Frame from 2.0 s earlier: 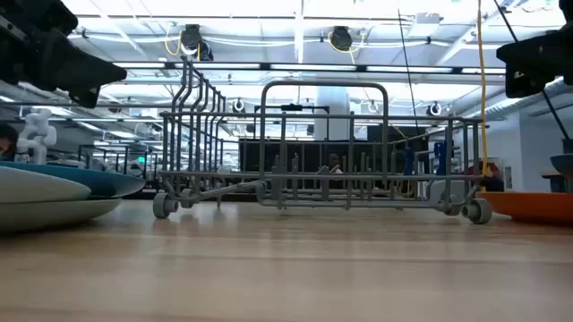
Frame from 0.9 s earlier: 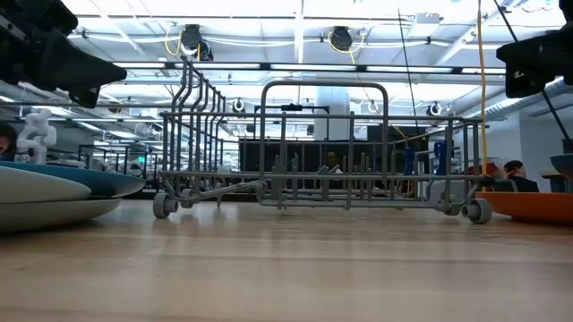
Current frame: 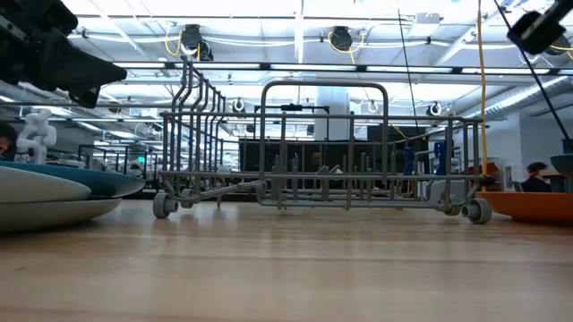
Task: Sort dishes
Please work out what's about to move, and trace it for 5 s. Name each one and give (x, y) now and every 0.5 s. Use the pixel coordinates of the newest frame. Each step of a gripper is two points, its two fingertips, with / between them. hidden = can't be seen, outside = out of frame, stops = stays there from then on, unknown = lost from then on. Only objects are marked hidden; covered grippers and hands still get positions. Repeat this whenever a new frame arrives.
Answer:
robot's left gripper: (125, 75)/(125, 75) (125, 75)/(125, 75) (128, 41)/(128, 41) outside outside outside outside outside outside stops
robot's right gripper: outside outside outside outside outside outside outside outside outside outside outside/(25, 148)

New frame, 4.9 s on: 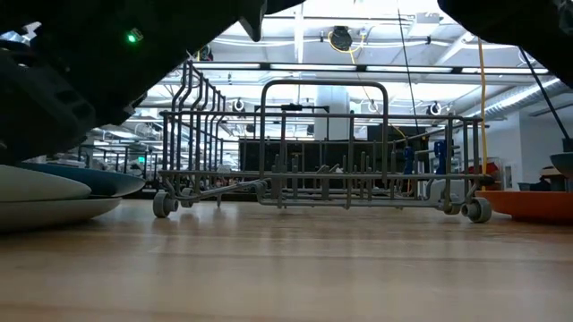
blue plate: (52, 181) (63, 181) (75, 182) (75, 154) (101, 44) hidden (385, 0) (379, 0) (376, 20) (273, 0) (197, 0)
cream plate: (9, 184) hidden hidden (14, 197) (17, 198) stops
robot's right gripper: outside/(20, 139) outside/(22, 184) (13, 183)/(15, 182) outside outside outside outside outside outside outside outside

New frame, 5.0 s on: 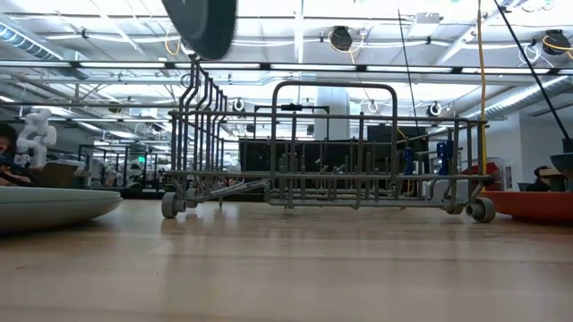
blue plate: (197, 0) (262, 0) (327, 0) (382, 0) (401, 1) (417, 12) (429, 36) (432, 46) (432, 51) (426, 67) (421, 87)
robot's right gripper: outside outside outside outside outside outside outside outside outside outside (415, 1)/(415, 2)

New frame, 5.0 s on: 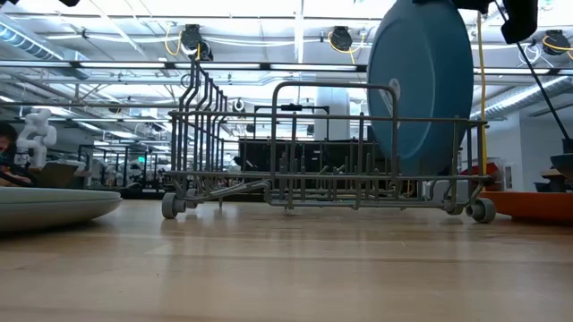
blue plate: (421, 87) (415, 86) (414, 86) (416, 87) (416, 87) (416, 87) (423, 81) (424, 72) (420, 84) (422, 95) (428, 100)
robot's left gripper: outside outside outside outside outside (373, 32)/(373, 31) (399, 43)/(399, 42) (396, 51)/(397, 51) (396, 54)/(396, 54) (397, 54)/(397, 54) (404, 33)/(404, 33)
robot's right gripper: (415, 1)/(415, 2) outside/(420, 13) outside/(420, 7) outside/(419, 5) outside/(419, 5) (413, 2)/(418, 8) outside/(421, 8) outside outside (438, 51)/(440, 53) (441, 61)/(447, 67)

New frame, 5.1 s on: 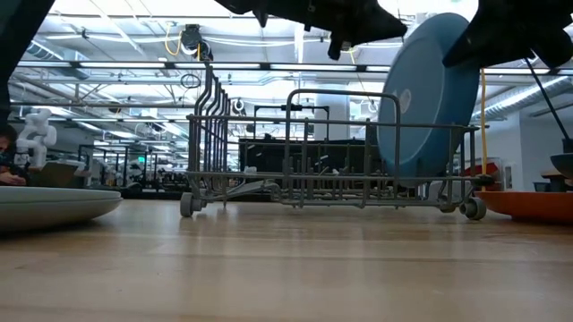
blue plate: (429, 100) (431, 109) (432, 112) (436, 112) (441, 113) stops
robot's left gripper: (405, 27)/(406, 25) (402, 32)/(408, 25) (400, 39)/(406, 32) (400, 46)/(406, 39) (384, 14)/(388, 7) outside outside outside outside outside outside
robot's right gripper: (443, 65)/(450, 71) (439, 62)/(454, 75) (440, 53)/(458, 67) (445, 25)/(462, 35) outside outside outside outside outside outside outside

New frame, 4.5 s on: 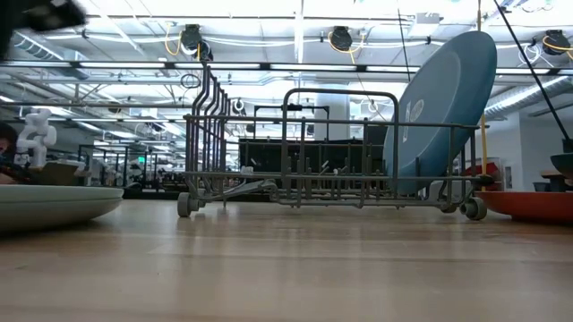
cream plate: (19, 197) (25, 197) (31, 197) (38, 198) (43, 136) (58, 93) (54, 138) (45, 177) (46, 166) (39, 104) (97, 33)
grey plate: (18, 214) (24, 214) (30, 215) (36, 216) (38, 216) (39, 216) (39, 216) (39, 216) (42, 216) (47, 215) (50, 215)
robot's right gripper: outside outside outside outside outside outside outside (53, 126)/(71, 115) (65, 201)/(70, 175) outside outside

